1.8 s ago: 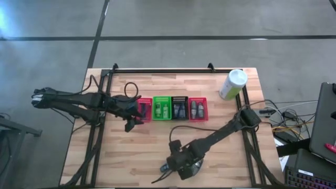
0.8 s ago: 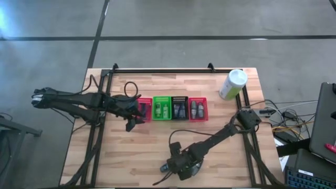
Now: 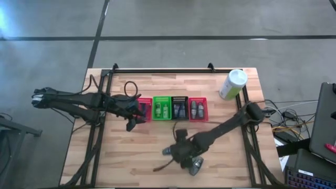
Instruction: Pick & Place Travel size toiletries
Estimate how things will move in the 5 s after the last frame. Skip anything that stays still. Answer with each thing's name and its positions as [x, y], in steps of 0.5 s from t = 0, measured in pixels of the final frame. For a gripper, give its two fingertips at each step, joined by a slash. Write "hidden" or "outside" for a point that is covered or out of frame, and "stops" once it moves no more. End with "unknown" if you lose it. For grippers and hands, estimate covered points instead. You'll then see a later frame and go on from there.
gray toiletry bottle: [172, 149] [182, 132] [192, 114] [198, 110] stops
robot's left gripper: [145, 115]/[146, 121] [152, 116]/[151, 125] [163, 113]/[163, 122] [163, 110]/[163, 119] [163, 110]/[163, 119] [160, 110]/[160, 119] stops
robot's right gripper: [177, 153]/[176, 146] [183, 131]/[185, 125] [195, 124]/[199, 119] [198, 114]/[204, 114] [196, 113]/[204, 113] [194, 138]/[198, 128] [202, 170]/[197, 158] [201, 177]/[194, 164] [201, 177]/[193, 164] [200, 173]/[196, 165] [199, 173]/[195, 165]

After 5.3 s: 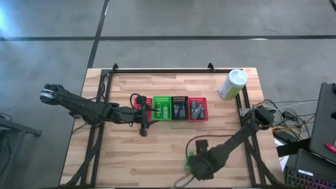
gray toiletry bottle: hidden [201, 121] [198, 108] [200, 109] [200, 109] [201, 109] [201, 109] [201, 109] [202, 109] hidden hidden
robot's right gripper: [200, 164]/[199, 156] [200, 125]/[206, 122] [199, 108]/[205, 108] [196, 109]/[203, 109] [195, 107]/[204, 106] [194, 105]/[204, 105] [196, 105]/[203, 105] [195, 102]/[203, 101] [194, 103]/[203, 101] [191, 100]/[201, 98] [193, 101]/[204, 98]

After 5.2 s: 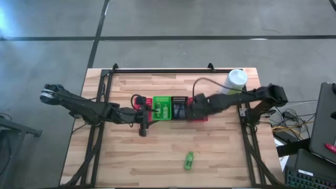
robot's left gripper: [158, 111]/[159, 120] [158, 111]/[158, 120] [158, 111]/[158, 120] [158, 112]/[158, 121] [158, 112]/[158, 121] [158, 112]/[158, 121] [158, 112]/[158, 121] [158, 112]/[158, 121] [156, 110]/[156, 119] [156, 104]/[158, 112] [158, 95]/[162, 103]
robot's right gripper: [192, 113]/[202, 109] [185, 151]/[196, 152] [182, 160]/[194, 160] [181, 162]/[193, 163] [184, 159]/[195, 160] [184, 158]/[193, 160] [184, 159]/[194, 160] [185, 158]/[192, 158] [185, 149]/[190, 149] [187, 106]/[191, 108] [177, 85]/[181, 86]

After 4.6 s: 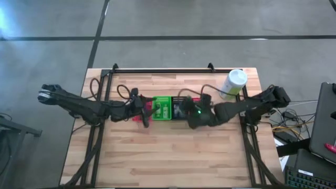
green toiletry bottle: hidden hidden [174, 86] [174, 86] [174, 87] [173, 87] [174, 89] [173, 91] [167, 94] [161, 100] [160, 106]
robot's left gripper: [156, 99]/[159, 107] [158, 95]/[162, 103] [162, 91]/[167, 98] [167, 88]/[172, 94] [170, 87]/[173, 92] [172, 90]/[175, 96] [173, 89]/[176, 95] [173, 90]/[176, 95] [167, 94]/[170, 97] [160, 106]/[163, 107] [157, 106]/[160, 106]
robot's right gripper: [184, 100]/[188, 102] [176, 84]/[180, 85] [174, 81]/[178, 82] [173, 82]/[177, 83] [173, 82]/[176, 83] [173, 83]/[176, 84] [173, 86]/[177, 86] [173, 87]/[177, 87] [173, 87]/[181, 85] [179, 85]/[190, 85] [180, 85]/[190, 85]

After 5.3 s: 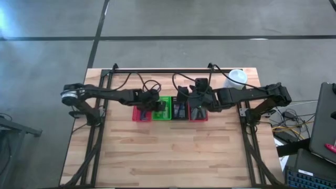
robot's left gripper: [159, 108]/[163, 108] [161, 111]/[164, 111] [157, 108]/[164, 108] [155, 104]/[156, 111] [135, 101]/[133, 109] [131, 109]/[126, 117] [127, 109]/[123, 117] [129, 102]/[128, 110] [132, 106]/[131, 112] stops
robot's right gripper: [179, 87]/[189, 86] [179, 87]/[190, 86] [179, 87]/[189, 86] [176, 108]/[182, 99] [188, 105]/[192, 98] [196, 111]/[195, 105] [208, 109]/[207, 105] [210, 107]/[210, 101] [210, 107]/[209, 102] [218, 101]/[216, 95] [218, 98]/[216, 94]

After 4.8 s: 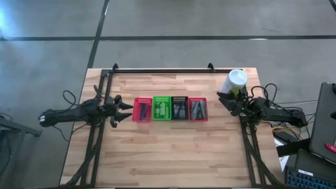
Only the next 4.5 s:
robot's right gripper: [218, 98]/[216, 94] [218, 98]/[216, 94] [218, 99]/[219, 92] [218, 122]/[215, 113] stops

